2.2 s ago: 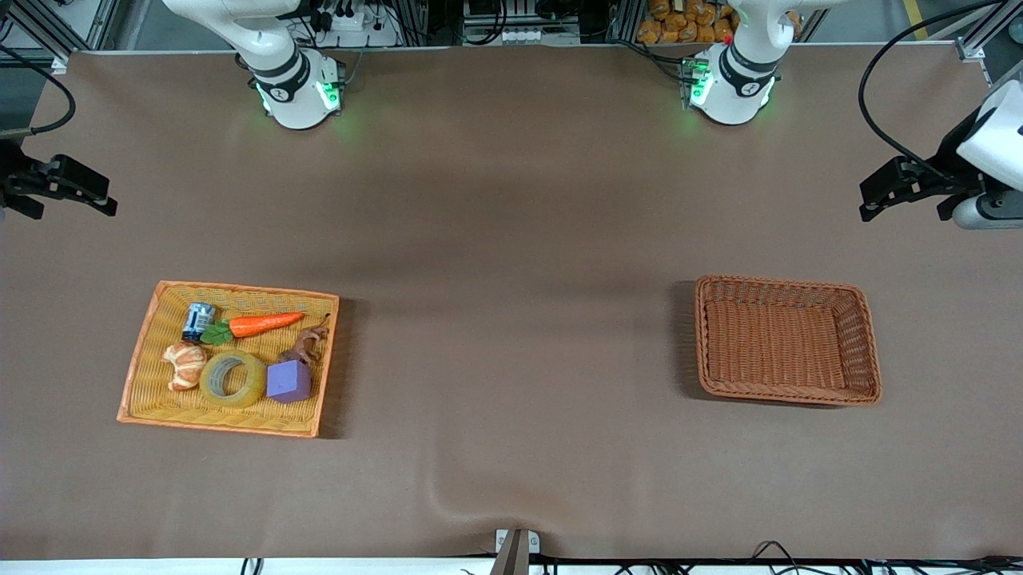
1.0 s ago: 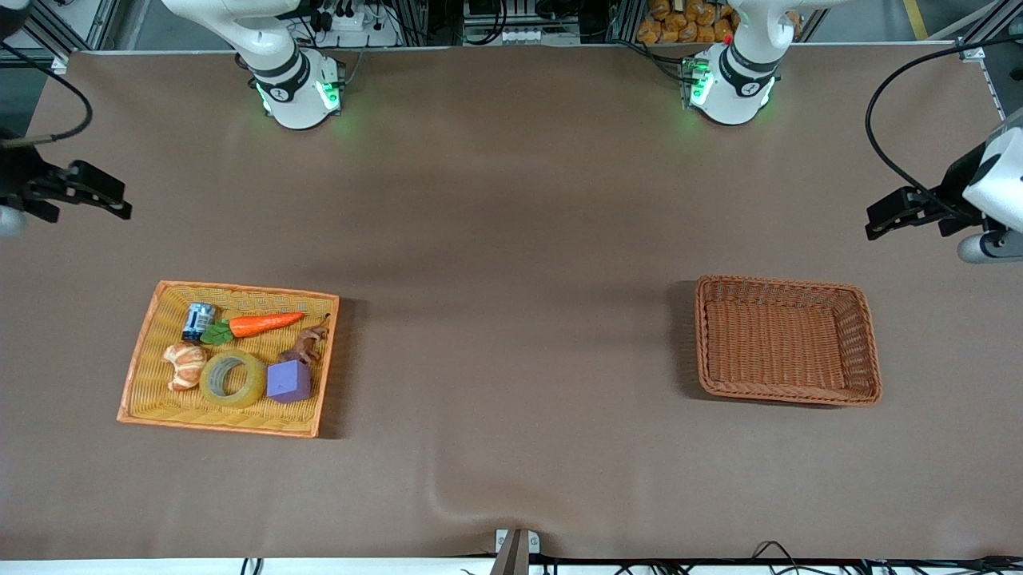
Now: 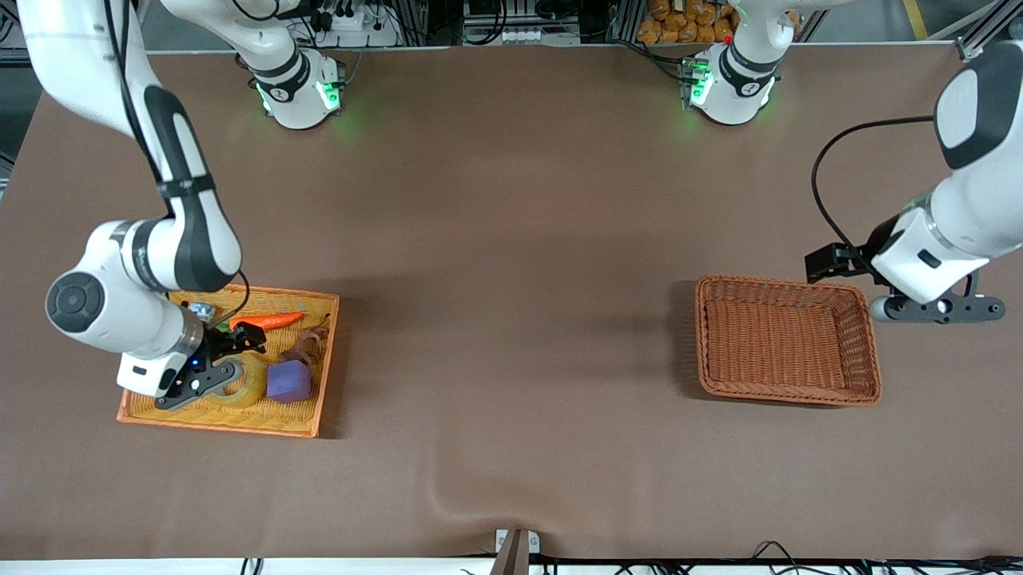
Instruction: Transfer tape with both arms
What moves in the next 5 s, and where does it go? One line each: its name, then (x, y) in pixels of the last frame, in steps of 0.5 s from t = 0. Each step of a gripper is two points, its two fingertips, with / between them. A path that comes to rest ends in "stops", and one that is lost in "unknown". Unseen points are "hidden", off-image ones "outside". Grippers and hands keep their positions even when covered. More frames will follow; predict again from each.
yellow tape roll: (233, 379) (233, 379) hidden hidden hidden (545, 302) (551, 301) (559, 301) stops
robot's left gripper: (811, 278)/(872, 278) (807, 272)/(869, 272) (805, 272)/(866, 272) (800, 273)/(862, 273) (775, 269)/(836, 270) (779, 270)/(840, 271) (786, 272)/(846, 272) (790, 273)/(850, 272) (694, 294)/(749, 294) (619, 310)/(667, 308) (584, 302)/(628, 300)
robot's right gripper: (214, 371)/(258, 349) (232, 378)/(270, 355) (249, 369)/(259, 362) (243, 358)/(251, 351) (349, 315)/(360, 310) (537, 289)/(548, 287) (576, 295)/(587, 293) (533, 307)/(575, 305) (325, 328)/(377, 326) (192, 305)/(248, 309) (99, 239)/(164, 240)

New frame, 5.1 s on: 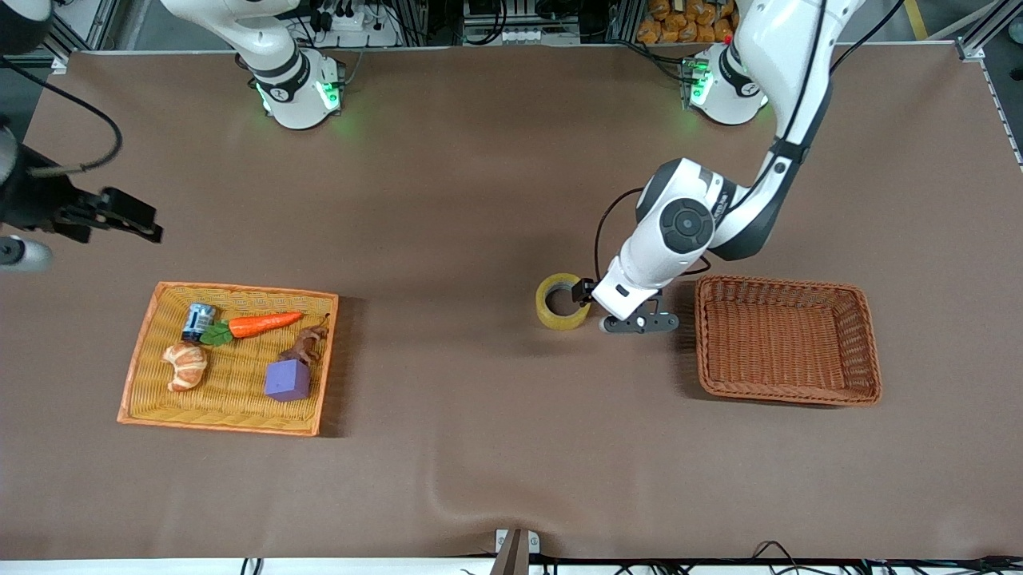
yellow tape roll: (563, 300) (562, 300) (562, 300) (583, 305) (651, 322) (720, 339) (761, 349) stops
robot's left gripper: (583, 302)/(626, 301) (569, 293)/(609, 292) (570, 294)/(596, 294) (592, 306)/(602, 306) (702, 332)/(713, 331) (782, 344)/(792, 344) (782, 353)/(806, 353) (839, 356)/(891, 356) (880, 300)/(945, 297) (898, 248)/(969, 243) (887, 221)/(957, 218)
robot's right gripper: (90, 235)/(156, 235) (59, 214)/(125, 207) (53, 210)/(119, 203) (59, 210)/(125, 202) (59, 209)/(125, 202) (59, 208)/(125, 200) (60, 208)/(126, 200) (47, 199)/(113, 197) (47, 196)/(114, 193) (40, 202)/(109, 197) (34, 202)/(103, 198)

